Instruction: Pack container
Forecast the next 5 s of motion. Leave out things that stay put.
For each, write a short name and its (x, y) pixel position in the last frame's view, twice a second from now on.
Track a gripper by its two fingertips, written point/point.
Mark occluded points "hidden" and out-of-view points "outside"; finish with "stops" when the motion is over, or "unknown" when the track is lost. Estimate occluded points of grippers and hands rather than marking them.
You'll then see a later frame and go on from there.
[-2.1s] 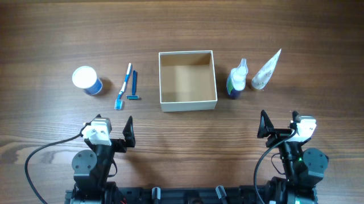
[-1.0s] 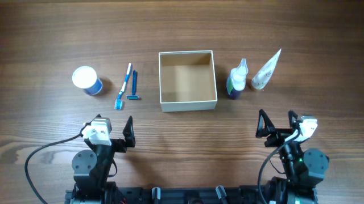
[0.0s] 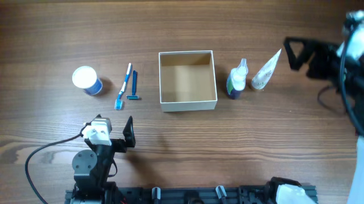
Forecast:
pump bottle with dark blue liquid: (237, 81) (237, 81) (237, 81) (237, 81) (237, 81) (237, 81) (237, 81) (237, 81) (237, 81) (236, 77) (225, 61)
robot's right gripper: (284, 39)/(314, 44) (225, 48)/(255, 48) (228, 64)/(256, 67) (227, 73)/(250, 75) (228, 75)/(248, 77) (230, 77)/(247, 79) (231, 77)/(249, 79) (229, 79)/(247, 81) (232, 78)/(244, 79) (233, 75)/(246, 76) (218, 58)/(232, 58)

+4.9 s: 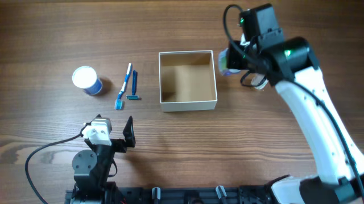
pump bottle with dark blue liquid: (233, 58) (197, 70) (200, 69) (203, 69) stops
white tube: (265, 73) (265, 73) (265, 73) (265, 73) (265, 72) (265, 71) (266, 70) (247, 71) (231, 71) (221, 69) (210, 71)
robot's right gripper: (227, 56)/(242, 57) (193, 64)/(207, 63) (199, 65)/(211, 65) (194, 56)/(224, 55) (270, 41)/(298, 51) (268, 68)/(277, 72) (270, 66)/(272, 67) (255, 74)/(257, 74) (226, 71)/(228, 71) (210, 63)/(212, 63) (208, 65)/(210, 65)

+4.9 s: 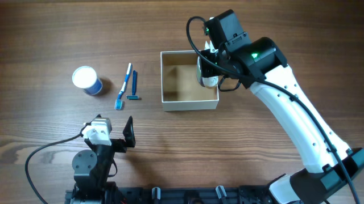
white tube: (213, 69) (199, 79) (206, 78) (207, 80) stops
robot's left gripper: (101, 116)/(130, 118) (101, 116)/(130, 118) (101, 116)/(130, 118) (101, 116)/(130, 118) (101, 116)/(130, 118) (101, 116)/(130, 118) (100, 112)/(130, 114) (80, 116)/(110, 105) (65, 89)/(93, 75) (71, 87)/(93, 71) (70, 86)/(94, 73)
robot's right gripper: (208, 64)/(211, 64) (200, 73)/(203, 73) (204, 71)/(206, 71) (204, 73)/(219, 72) (215, 61)/(241, 61) (292, 51)/(321, 72) stops

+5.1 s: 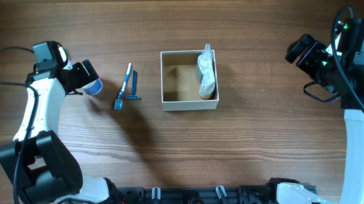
blue jar with white top: (88, 80) (87, 80) (86, 81) (103, 71) (142, 66) (181, 86) (188, 90) stops
robot's left gripper: (70, 85)/(94, 73) (73, 87)/(98, 76) (76, 86)/(96, 77) (82, 76)/(104, 68) (145, 63)/(172, 69) (166, 69)/(189, 75) (136, 72)/(165, 76) (104, 85)/(128, 83) (112, 84)/(130, 83) (117, 84)/(126, 84) (121, 87)/(123, 87)

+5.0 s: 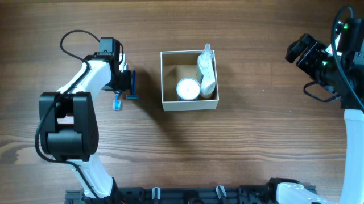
blue and white toothbrush: (121, 88) (142, 79) (163, 70) (172, 77) (178, 82) stops
blue razor: (134, 87) hidden hidden hidden (134, 87) (134, 87) (134, 88) (142, 61) (171, 79) (173, 84) (173, 84)
robot's left gripper: (121, 87)/(123, 87) (119, 89)/(119, 89) (166, 61)/(166, 61) (172, 69)/(176, 69) (134, 61)/(151, 59) (128, 84)/(140, 83) (135, 86)/(136, 86) (145, 54)/(145, 54) (171, 70)/(177, 71) (133, 64)/(162, 65) (75, 66)/(107, 56)

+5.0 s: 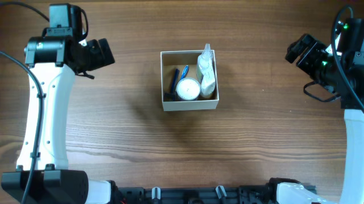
robot's left gripper: (75, 66)/(107, 56) (74, 66)/(106, 56) (74, 66)/(106, 56) (74, 66)/(106, 56) (74, 66)/(106, 56) (74, 66)/(106, 56) (69, 64)/(104, 54) (69, 100)/(102, 91) (96, 120)/(123, 115) (98, 122)/(125, 118) (98, 122)/(125, 118)
robot's right gripper: (290, 50)/(318, 71) (290, 50)/(318, 71) (307, 66)/(344, 78) (271, 117)/(301, 122) (262, 117)/(290, 121) stops

